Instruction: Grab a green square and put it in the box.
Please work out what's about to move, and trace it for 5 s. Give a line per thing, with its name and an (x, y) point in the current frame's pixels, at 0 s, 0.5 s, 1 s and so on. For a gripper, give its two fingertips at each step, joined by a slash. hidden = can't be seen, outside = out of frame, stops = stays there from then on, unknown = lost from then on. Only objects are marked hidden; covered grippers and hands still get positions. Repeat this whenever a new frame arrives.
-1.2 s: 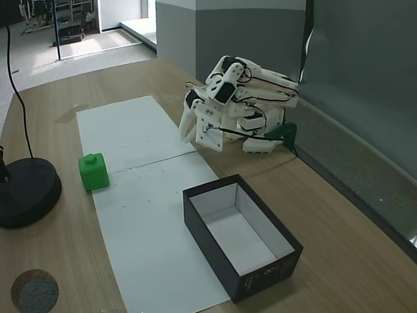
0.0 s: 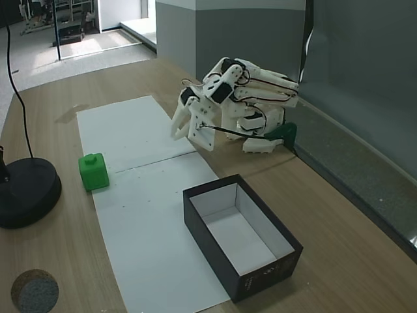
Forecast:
green cube: (94, 172) (94, 172) (94, 172) (94, 172) (95, 172) (96, 156) (83, 79) (141, 109) (200, 139) (259, 169) (250, 198)
gripper: (174, 138)/(174, 138) (152, 124)/(142, 111) (156, 104)/(134, 89) (118, 139)/(90, 139) (107, 160)/(74, 163) (107, 169)/(91, 171) (93, 75)/(78, 66) (224, 101)/(221, 97) (233, 155)/(233, 157) (259, 169)/(263, 170) (247, 201)/(249, 206)

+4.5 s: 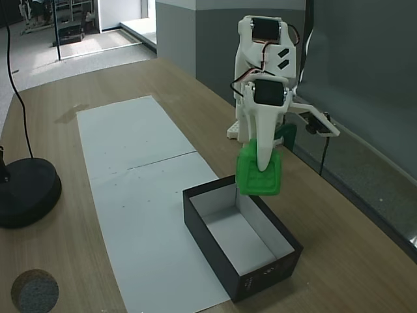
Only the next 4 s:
green cube: (259, 169) (250, 198) (242, 227) (240, 236) (240, 240) stops
gripper: (259, 169)/(263, 170) (247, 201)/(249, 206) (247, 199)/(247, 211) (184, 49)/(183, 46) (206, 9)/(207, 7) (198, 8)/(198, 5) (163, 91)/(162, 89) (180, 138)/(180, 138) (185, 142)/(185, 142)

